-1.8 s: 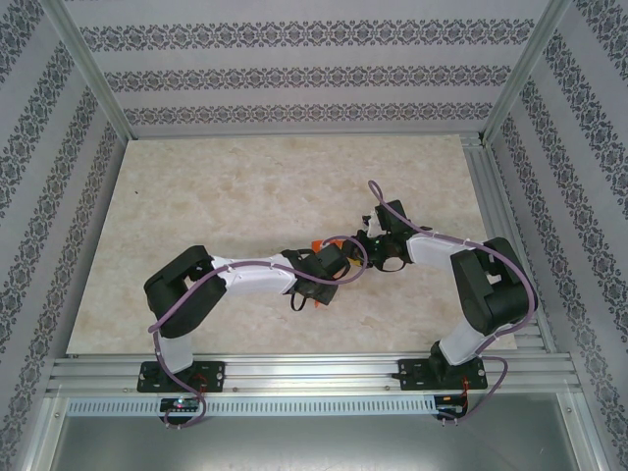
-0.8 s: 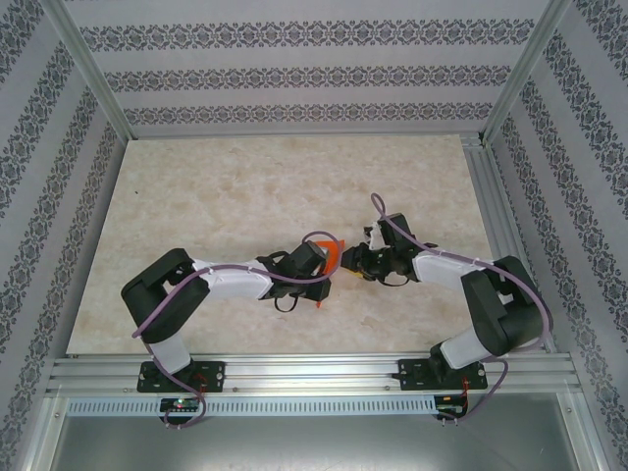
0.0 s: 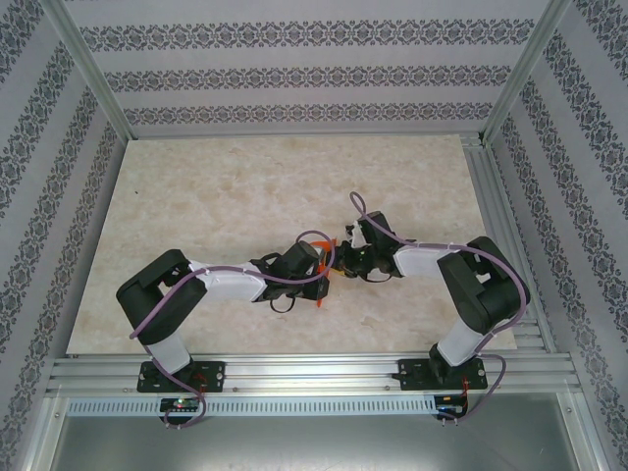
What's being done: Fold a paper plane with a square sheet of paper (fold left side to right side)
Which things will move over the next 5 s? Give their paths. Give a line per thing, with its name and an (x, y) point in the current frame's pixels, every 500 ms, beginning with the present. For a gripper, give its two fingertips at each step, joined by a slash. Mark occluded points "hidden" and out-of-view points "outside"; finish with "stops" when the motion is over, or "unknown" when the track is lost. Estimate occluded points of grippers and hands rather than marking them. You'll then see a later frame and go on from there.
robot's left gripper: (317, 287)/(324, 288) (313, 286)/(323, 287) (309, 280)/(323, 281) (303, 274)/(312, 273) (305, 282)/(310, 282) (306, 282)/(313, 281) (309, 276)/(319, 277) (315, 288)/(327, 290) (313, 292)/(321, 293) (317, 294)/(319, 294) (319, 294)/(320, 294)
robot's right gripper: (323, 265)/(328, 268) (320, 264)/(325, 267) (319, 266)/(325, 269) (320, 266)/(325, 269) (320, 266)/(326, 269) (320, 263)/(326, 266) (320, 264)/(327, 267) (321, 264)/(327, 268) (321, 264)/(327, 268) (327, 263)/(333, 267) (335, 262)/(342, 266)

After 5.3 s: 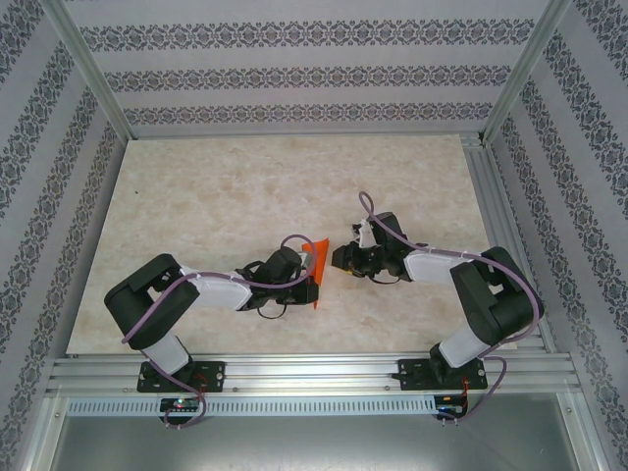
robot's left gripper: (317, 294)/(317, 294) (318, 291)/(319, 291) (320, 292)/(320, 292) (319, 292)/(320, 291) (319, 290)/(319, 290) (307, 284)/(313, 282) (295, 266)/(299, 264) (303, 263)/(307, 260) stops
robot's right gripper: (329, 263)/(334, 266) (319, 265)/(323, 268) (316, 266)/(320, 268) (314, 265)/(317, 267) stops

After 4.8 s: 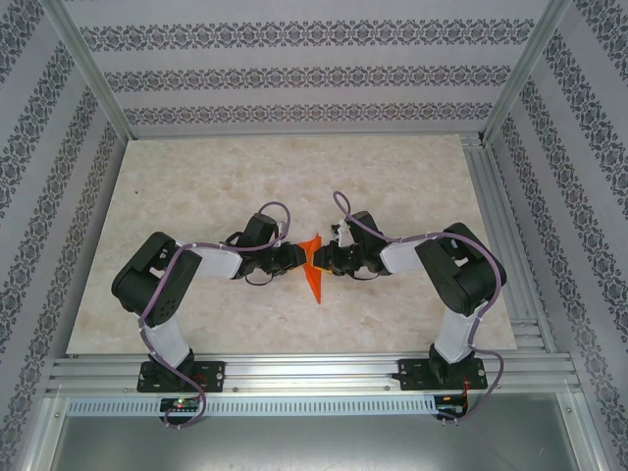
robot's right gripper: (311, 264)/(315, 267) (310, 265)/(314, 267) (310, 264)/(314, 267) (310, 264)/(314, 267) (311, 262)/(316, 264) (309, 281)/(314, 283) (308, 289)/(313, 291) (306, 290)/(311, 292) (304, 291)/(309, 293) stops

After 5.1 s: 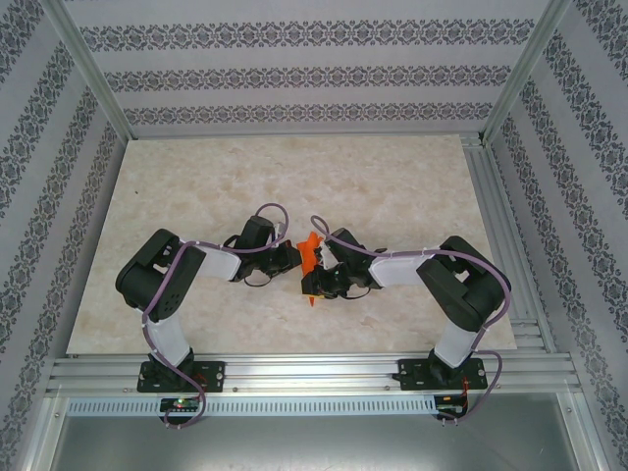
robot's left gripper: (301, 261)/(301, 261) (301, 261)/(301, 261) (301, 261)/(301, 261) (301, 261)/(301, 261) (301, 261)/(301, 261) (301, 261)/(301, 261) (301, 261)/(301, 261) (301, 261)/(301, 261) (301, 261)/(301, 261) (301, 261)/(301, 261) (278, 258)/(285, 253)
robot's right gripper: (301, 294)/(307, 295) (303, 293)/(309, 294) (305, 300)/(312, 301) (303, 301)/(309, 303) (302, 302)/(308, 304) (302, 302)/(308, 304) (308, 270)/(314, 273) (304, 268)/(311, 270) stops

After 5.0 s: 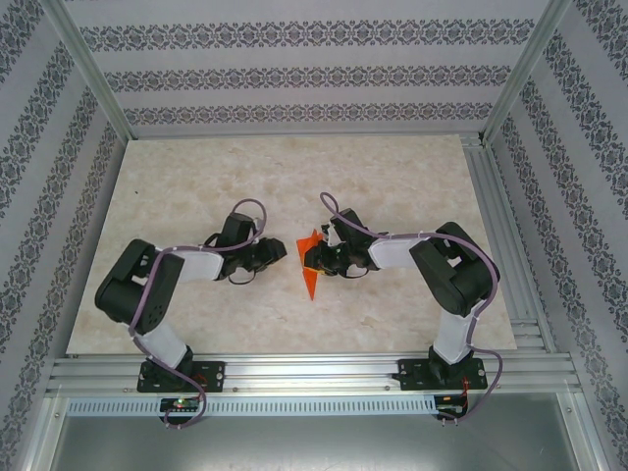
robot's left gripper: (279, 258)/(286, 253) (286, 276)/(291, 273) (315, 295)/(316, 294) (315, 286)/(316, 285) stops
robot's right gripper: (304, 266)/(309, 269) (304, 266)/(309, 269) (303, 266)/(309, 269) (303, 266)/(309, 269) (303, 266)/(309, 269) (303, 265)/(309, 268) (304, 265)/(310, 267) (306, 257)/(313, 259) (311, 245)/(317, 247) (316, 231)/(323, 234) (308, 243)/(315, 245)

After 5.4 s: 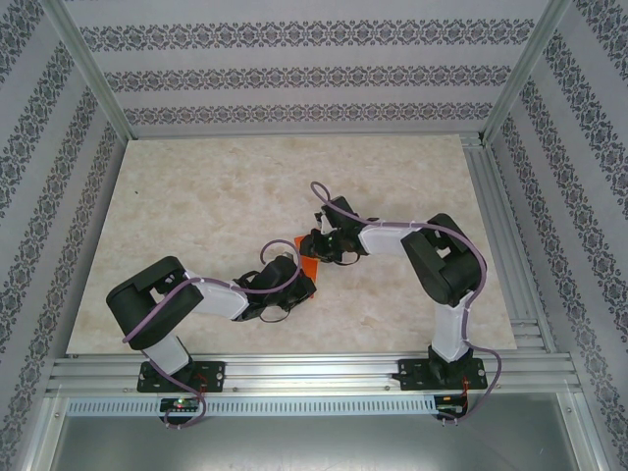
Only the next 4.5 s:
robot's left gripper: (313, 290)/(313, 289) (313, 290)/(313, 289) (313, 290)/(313, 289) (313, 290)/(313, 289) (312, 291)/(313, 291) (312, 295)/(312, 295) (311, 308)/(311, 307) (277, 280)/(278, 279) (249, 264)/(249, 264) (249, 261)/(249, 260)
robot's right gripper: (300, 254)/(307, 256) (310, 235)/(316, 237) (318, 223)/(324, 226) (303, 251)/(309, 253) (299, 253)/(306, 256) (298, 255)/(304, 258) (297, 254)/(303, 257) (307, 244)/(315, 246) (304, 252)/(323, 250) (313, 262)/(319, 261)

